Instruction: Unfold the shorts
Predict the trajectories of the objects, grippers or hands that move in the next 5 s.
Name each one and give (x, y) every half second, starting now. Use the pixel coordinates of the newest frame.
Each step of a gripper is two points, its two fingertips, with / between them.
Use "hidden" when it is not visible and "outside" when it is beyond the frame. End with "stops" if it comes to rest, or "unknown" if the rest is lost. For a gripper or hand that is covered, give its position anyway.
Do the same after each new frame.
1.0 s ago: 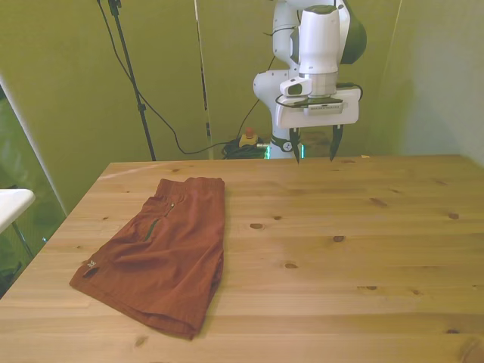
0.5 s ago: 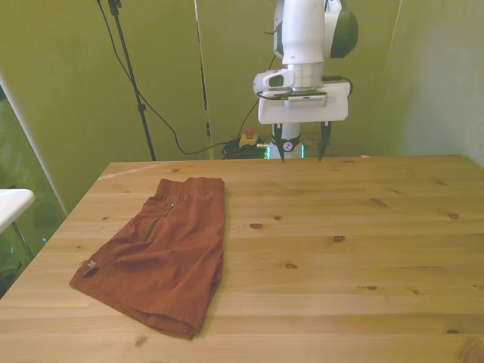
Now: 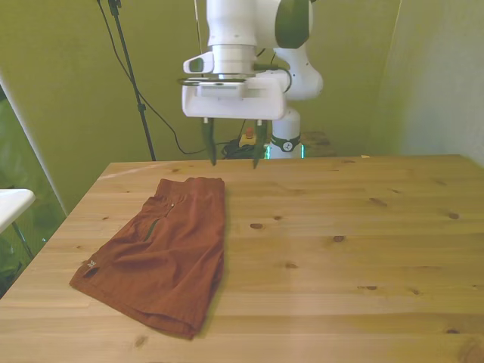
rust-brown shorts: (163, 257) (163, 257) (163, 257) (163, 257) (163, 257) (163, 257) (163, 258) (164, 260) (165, 262) (167, 263) (179, 266)
gripper: (211, 164)/(247, 167) (136, 200)/(165, 211) (114, 227)/(133, 244) (116, 241)/(132, 259) (111, 241)/(126, 260) (114, 245)/(128, 263) (115, 251)/(125, 264) (118, 256)/(123, 262) (120, 259)/(120, 259) (149, 237)/(149, 237) (246, 212)/(246, 212)

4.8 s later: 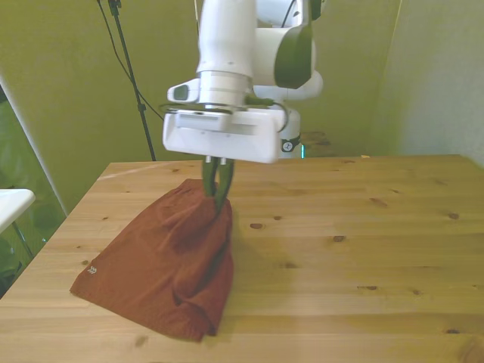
rust-brown shorts: (169, 264) (195, 268) (203, 270) (204, 271) (204, 271) (204, 271) (204, 271) (205, 271) (205, 270) (206, 270) (219, 264)
gripper: (200, 213)/(200, 213) (305, 234)/(305, 234) (341, 265)/(346, 266) (288, 220)/(313, 225) (206, 205)/(246, 210) (190, 238)/(228, 235) (195, 251)/(232, 246) (204, 259)/(235, 253) (210, 254)/(226, 251) (218, 254)/(226, 253) (271, 215)/(277, 213)

